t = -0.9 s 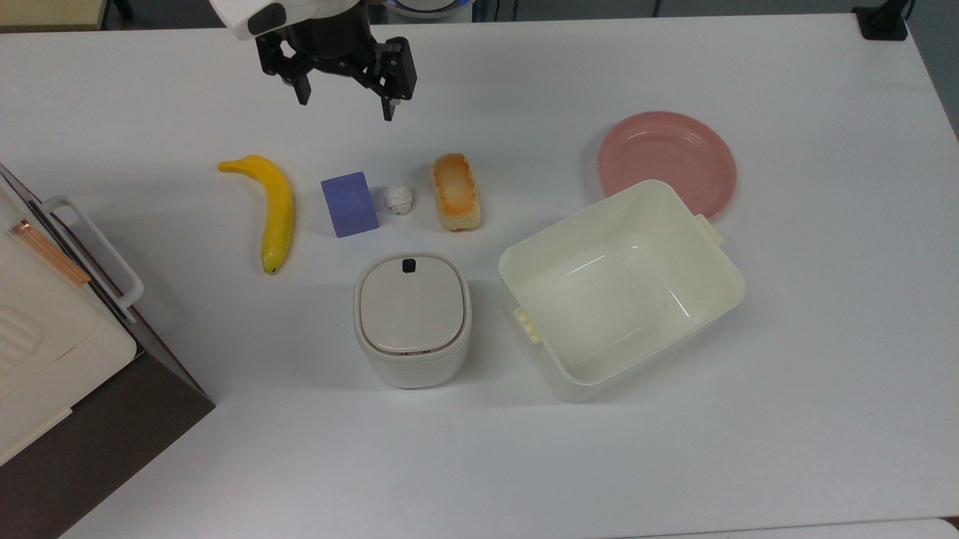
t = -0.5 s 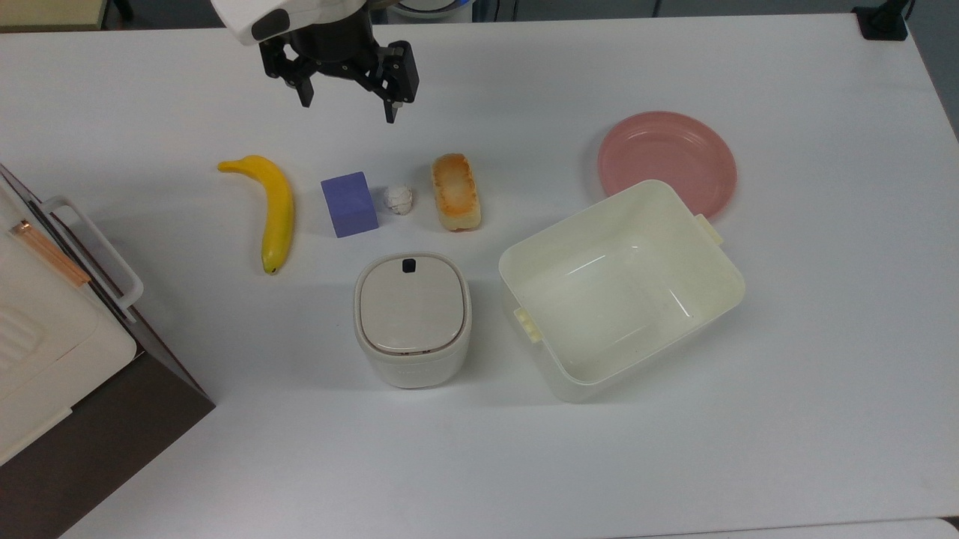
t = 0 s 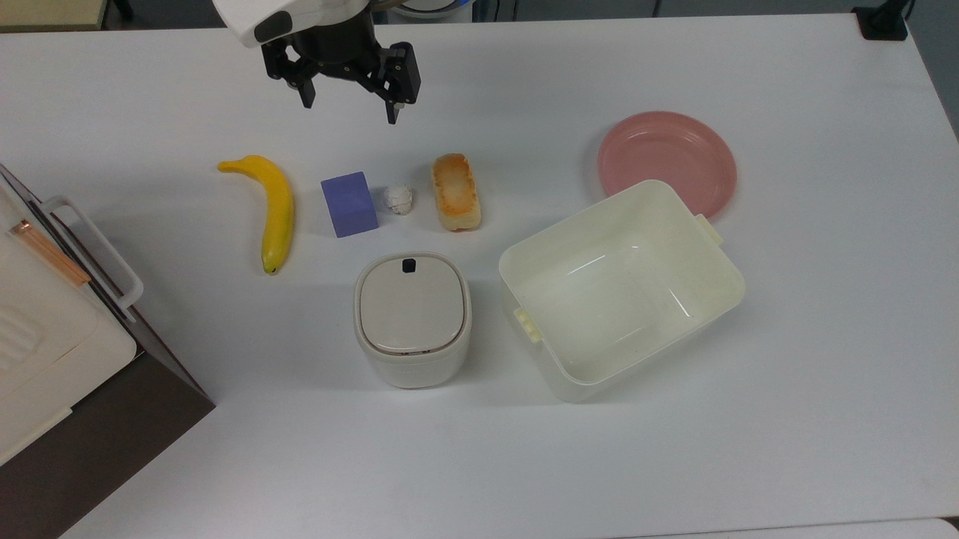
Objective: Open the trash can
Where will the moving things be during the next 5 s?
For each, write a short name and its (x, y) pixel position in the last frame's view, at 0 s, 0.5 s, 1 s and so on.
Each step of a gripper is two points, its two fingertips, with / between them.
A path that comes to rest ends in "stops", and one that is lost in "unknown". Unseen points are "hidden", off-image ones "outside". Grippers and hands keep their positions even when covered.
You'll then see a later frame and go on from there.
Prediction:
gripper: (315, 103)/(391, 117) (321, 112)/(396, 126) (342, 121)/(414, 133) (367, 127)/(437, 134) (378, 134)/(435, 136) (404, 222)/(410, 222) (407, 295)/(412, 295) (406, 295)/(412, 295) (383, 179)/(421, 180) (350, 129)/(428, 132) (340, 114)/(418, 119)

